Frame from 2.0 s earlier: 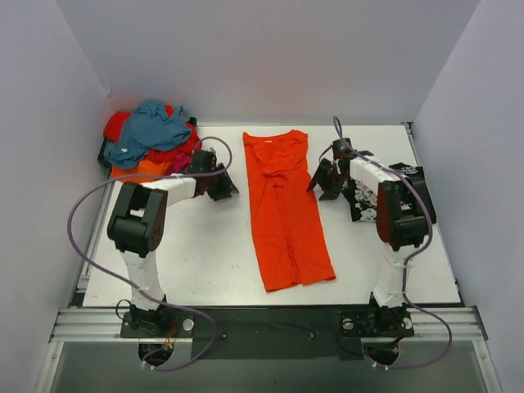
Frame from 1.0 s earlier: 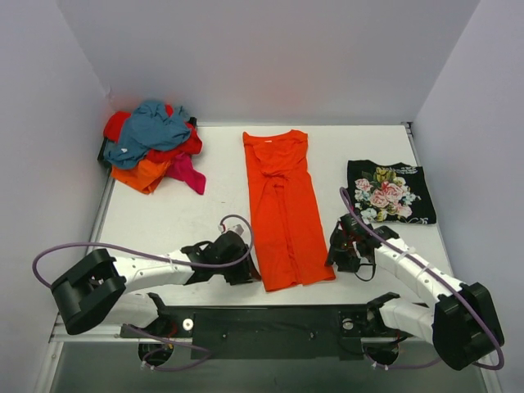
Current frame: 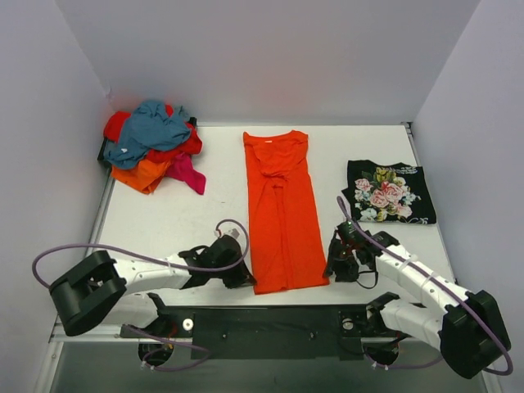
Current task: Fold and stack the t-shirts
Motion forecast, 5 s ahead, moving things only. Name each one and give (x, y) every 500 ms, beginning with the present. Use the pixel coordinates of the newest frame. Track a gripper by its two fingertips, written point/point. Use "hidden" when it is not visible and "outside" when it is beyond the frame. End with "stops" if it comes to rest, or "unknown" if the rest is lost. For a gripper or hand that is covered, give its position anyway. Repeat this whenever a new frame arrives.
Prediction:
orange t-shirt: (282, 213) (276, 215) (276, 215) (276, 212) (277, 197) (277, 188) (278, 185) stops
robot's left gripper: (255, 282)/(255, 282) (236, 287)/(242, 285) (238, 294)/(244, 292) (242, 293)/(242, 293) (249, 234)/(249, 234) (243, 196)/(243, 196) (246, 185)/(246, 185) (233, 199)/(244, 194) (232, 225)/(240, 222) (239, 233)/(246, 230) (244, 228)/(250, 225)
robot's right gripper: (324, 276)/(335, 279) (311, 281)/(321, 285) (310, 288)/(313, 289) (313, 288)/(315, 289) (312, 235)/(314, 236) (308, 197)/(310, 198) (306, 181)/(308, 182) (311, 201)/(324, 208) (309, 226)/(318, 229) (310, 226)/(312, 227) (310, 226)/(312, 227)

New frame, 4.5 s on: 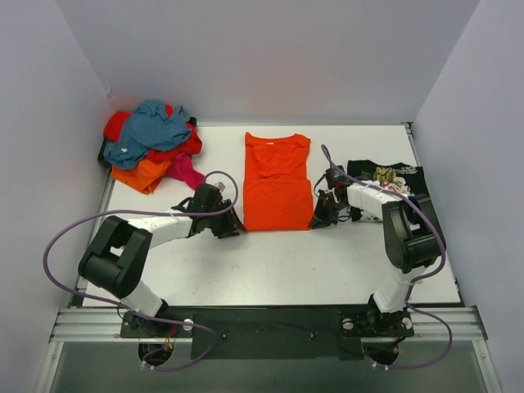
orange t-shirt: (278, 183) (278, 183) (277, 187) (275, 209) (274, 212) (273, 200) (269, 185) (270, 193) (271, 205) (273, 216) (275, 233)
robot's left gripper: (239, 233)/(246, 230) (245, 228)/(250, 225) (247, 229)/(247, 229) (244, 256)/(244, 256) (241, 232)/(241, 232) (237, 183)/(237, 183) (234, 164)/(244, 158) (231, 177)/(240, 172) (235, 174)/(241, 170) (240, 202)/(240, 202) (235, 219)/(243, 214)
robot's right gripper: (310, 226)/(312, 227) (310, 226)/(312, 227) (311, 226)/(313, 227) (318, 244)/(320, 244) (318, 223)/(320, 223) (308, 177)/(310, 177) (294, 153)/(310, 164) (300, 169)/(313, 177) (295, 170)/(299, 173) (300, 198)/(304, 200) (304, 214)/(315, 220)

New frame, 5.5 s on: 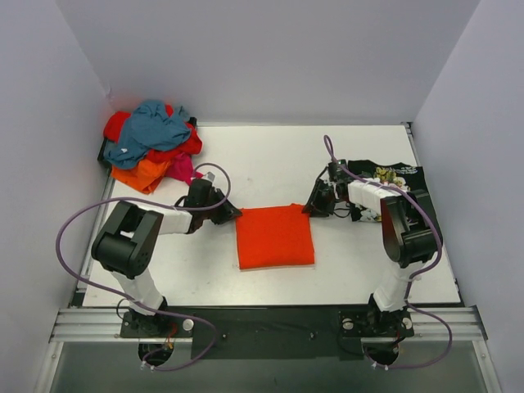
orange t-shirt: (275, 237) (274, 237) (274, 237) (274, 236) (278, 229) (303, 212) (356, 194) (398, 200) (402, 199) (397, 193) (391, 195)
robot's left gripper: (239, 214)/(240, 213) (235, 215)/(242, 211) (230, 218)/(238, 213) (242, 213)/(243, 213) (245, 208)/(245, 208) (266, 189)/(266, 189) (326, 180)/(326, 180) (366, 185)/(366, 185) (379, 176)/(379, 176) (367, 168)/(367, 168) (348, 167)/(362, 167)
robot's right gripper: (303, 212)/(309, 215) (304, 212)/(309, 215) (304, 212)/(309, 215) (304, 213)/(307, 215) (304, 207)/(306, 207) (330, 187)/(332, 188) (401, 172)/(403, 174) (442, 181)/(444, 184) (442, 177)/(443, 180) (431, 166)/(432, 168) (418, 158)/(428, 170)

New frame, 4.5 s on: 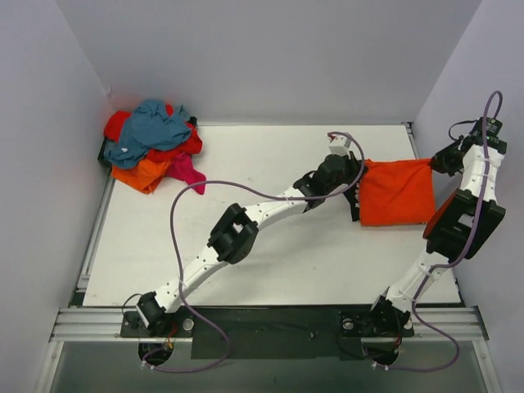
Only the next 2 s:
robot's left gripper: (366, 168)/(366, 168) (347, 168)/(361, 167) (317, 158)/(332, 157) (223, 193)/(245, 193) (196, 222)/(217, 223)
robot's right gripper: (430, 165)/(431, 167) (418, 158)/(428, 170) (388, 165)/(403, 177) (329, 197)/(358, 203) (336, 212)/(365, 220)

